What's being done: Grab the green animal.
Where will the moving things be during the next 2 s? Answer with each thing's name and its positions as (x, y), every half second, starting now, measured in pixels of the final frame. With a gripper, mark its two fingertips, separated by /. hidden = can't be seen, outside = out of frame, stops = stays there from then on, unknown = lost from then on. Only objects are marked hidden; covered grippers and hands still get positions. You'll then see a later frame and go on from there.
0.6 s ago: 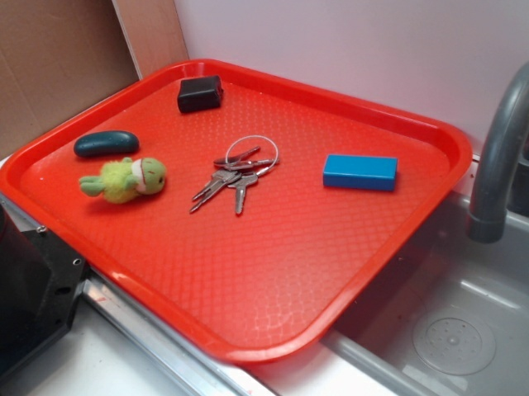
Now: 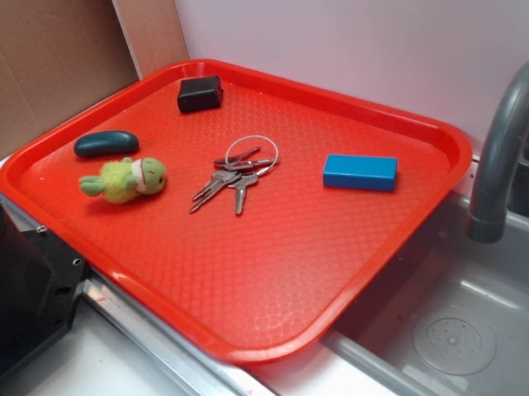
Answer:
green plush turtle: (124, 180) (124, 180) (122, 178) (116, 160) (109, 97)
robot's right gripper: outside (146, 69)/(156, 108) (130, 164)/(127, 205) (118, 180)/(117, 211) (120, 123)/(127, 141)

